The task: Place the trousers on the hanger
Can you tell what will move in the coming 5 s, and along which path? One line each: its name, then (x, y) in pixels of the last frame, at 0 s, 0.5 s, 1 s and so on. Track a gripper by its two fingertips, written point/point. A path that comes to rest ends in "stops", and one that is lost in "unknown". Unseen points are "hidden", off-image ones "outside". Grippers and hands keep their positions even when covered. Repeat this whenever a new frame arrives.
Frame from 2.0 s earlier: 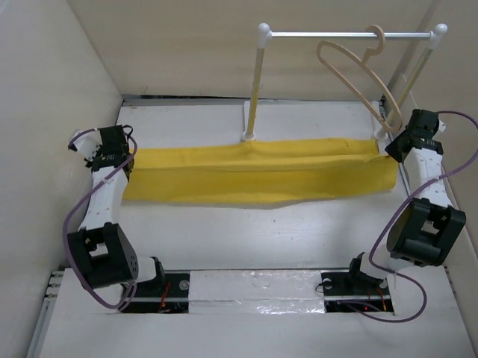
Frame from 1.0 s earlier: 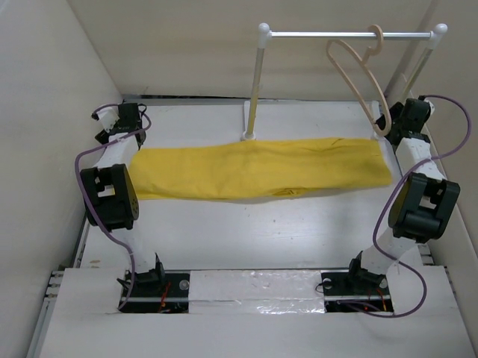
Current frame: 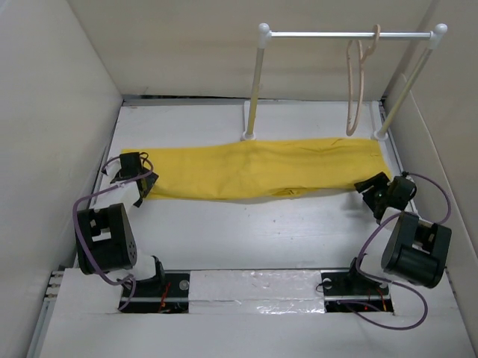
yellow trousers: (256, 170) (256, 170) (250, 175) (249, 175) (246, 175) (252, 182) (250, 200) (248, 200) (225, 198) (209, 198) (245, 192)
robot's left gripper: (140, 198)/(151, 182) (146, 188)/(147, 186) (134, 191)/(135, 188) (133, 192)/(135, 190) (134, 189)/(136, 187) (132, 185)/(134, 183) (119, 203)/(130, 187) (173, 164)/(175, 163) (222, 192)/(223, 192) (229, 218)/(231, 217) (276, 216)/(278, 216)
robot's right gripper: (356, 183)/(364, 193) (358, 180)/(358, 180) (385, 195)/(387, 196) (353, 185)/(363, 197) (345, 176)/(345, 176) (365, 190)/(365, 190) (370, 204)/(382, 219) (375, 205)/(381, 215) (333, 179)/(333, 179) (290, 172)/(290, 172) (311, 139)/(311, 139)

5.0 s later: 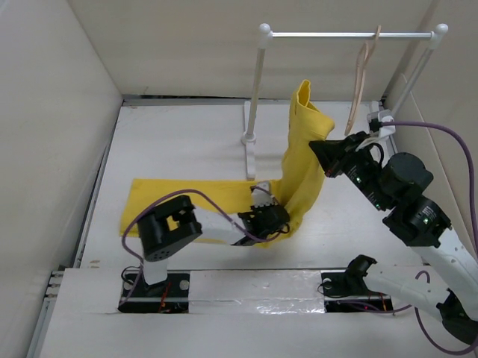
yellow trousers: (245, 192) (266, 186) (253, 194) (236, 205) (235, 209) stops
robot's left gripper: (276, 216)/(278, 216) (261, 193)/(270, 191) (165, 153)/(173, 147) (156, 166)/(165, 159) (206, 198)/(214, 195) (235, 195)/(238, 195) (257, 186)/(259, 186) (270, 191)/(273, 192) (270, 193)/(273, 195) stops
robot's right gripper: (311, 139)/(311, 139) (294, 124)/(294, 124) (227, 149)/(227, 149) (176, 231)/(188, 218) (248, 218)/(248, 218) (255, 216)/(255, 216) (346, 110)/(346, 110) (369, 64)/(385, 63) (383, 87)/(402, 86) (377, 96)/(377, 96) (372, 88)/(372, 88)

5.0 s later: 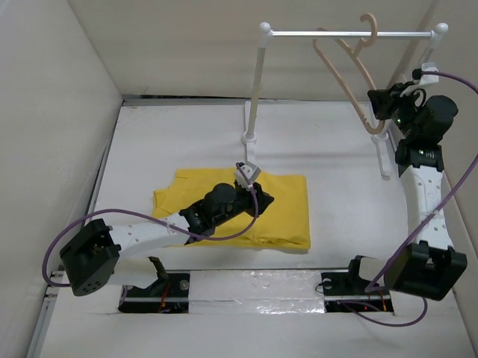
beige hanger: (353, 75) (344, 109) (326, 145) (316, 165) (314, 166) (314, 166) (317, 173) (314, 200) (311, 209) (308, 207) (302, 207)
robot's left gripper: (270, 195)/(274, 198) (268, 195)/(274, 199) (272, 188)/(283, 194) (316, 148)/(333, 155) (316, 139)/(331, 143) (314, 131)/(326, 134) (314, 141)/(316, 142) (306, 171)/(308, 171) (294, 186)/(296, 186) (292, 184)/(294, 183) (285, 185)/(287, 184)
robot's right gripper: (371, 89)/(371, 89) (357, 125)/(357, 125) (334, 166)/(334, 166) (323, 180)/(323, 180) (322, 180)/(322, 180) (322, 180)/(322, 180) (317, 182)/(327, 182) (324, 186)/(325, 185) (307, 208)/(308, 208) (301, 207)/(309, 206) (298, 209)/(305, 210)

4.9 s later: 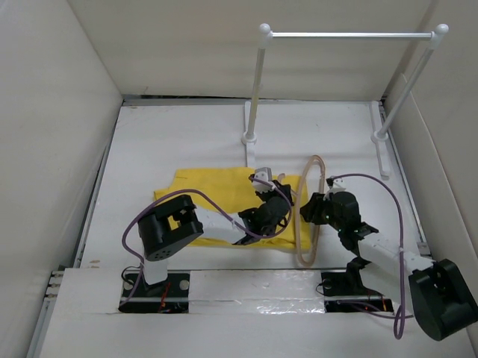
yellow trousers: (235, 209) (231, 208) (249, 201) (254, 198) (260, 196) (260, 197) (254, 199) (252, 200) (252, 199) (251, 197) (270, 176)
beige hanger: (305, 207) (290, 207) (271, 208) (261, 208) (252, 204) (251, 201) (248, 199) (249, 196) (251, 193) (252, 185) (279, 157)
robot's left gripper: (286, 185)/(289, 184) (268, 187)/(271, 187) (250, 188)/(252, 187) (242, 188)/(245, 187) (235, 182)/(237, 181) (235, 178)/(237, 178) (241, 172)/(243, 172) (247, 166)/(250, 166) (250, 166)/(253, 166) (251, 155)/(259, 155) (237, 103)/(267, 103)
robot's right gripper: (299, 209)/(307, 209) (297, 205)/(297, 205) (316, 194)/(316, 194) (323, 196)/(323, 196) (329, 190)/(329, 190) (329, 193)/(329, 193) (324, 191)/(333, 192) (272, 200)/(284, 192) (240, 219)/(248, 215) (238, 210)/(240, 210) (259, 185)/(259, 185)

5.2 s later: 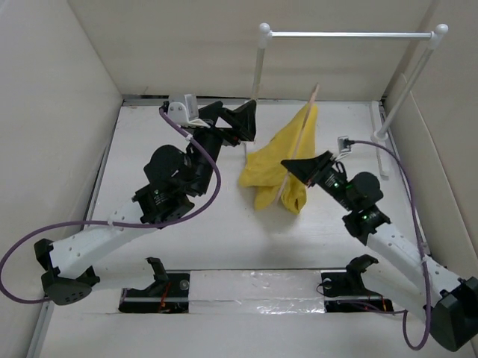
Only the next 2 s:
yellow trousers: (284, 162) (343, 131) (329, 115) (342, 110) (332, 109)
beige hanger: (297, 142) (348, 95) (342, 86) (346, 78) (347, 84)
robot's left gripper: (220, 101)/(253, 100) (204, 139)/(236, 138) (199, 163)/(227, 162) (200, 167)/(228, 165) (194, 168)/(221, 164)
robot's right gripper: (282, 159)/(283, 159) (325, 105)/(325, 106) (325, 91)/(326, 93) (333, 82)/(333, 83) (335, 86)/(336, 90)

